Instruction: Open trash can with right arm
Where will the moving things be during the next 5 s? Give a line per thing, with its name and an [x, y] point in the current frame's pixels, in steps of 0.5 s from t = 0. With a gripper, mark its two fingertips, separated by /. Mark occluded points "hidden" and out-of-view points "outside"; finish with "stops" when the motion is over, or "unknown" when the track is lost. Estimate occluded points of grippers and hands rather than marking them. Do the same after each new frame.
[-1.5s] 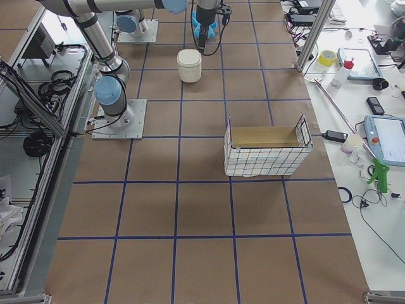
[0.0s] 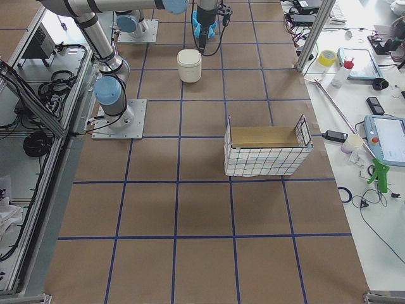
black robot gripper: [201, 53]/[202, 53] [200, 53]/[202, 53] [200, 53]/[202, 53] [197, 52]/[199, 52] [195, 53]/[197, 53] [194, 54]/[196, 54] [192, 57]/[193, 57] [190, 61]/[192, 61] [189, 63]/[191, 63] [190, 62]/[192, 62] [197, 53]/[199, 53]

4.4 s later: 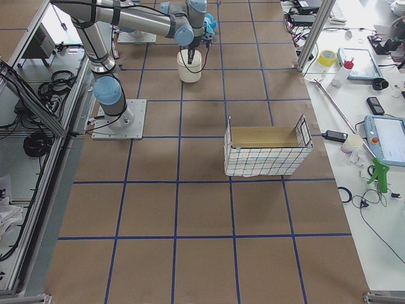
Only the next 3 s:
cream trash can lid: [189, 56] [189, 51] [189, 46] stops
black robot gripper: [189, 64]/[190, 64] [196, 55]/[198, 55] [203, 46]/[205, 46] [206, 48]/[208, 48] [207, 51]/[209, 51] [206, 55]/[208, 55] [206, 57]/[208, 57]

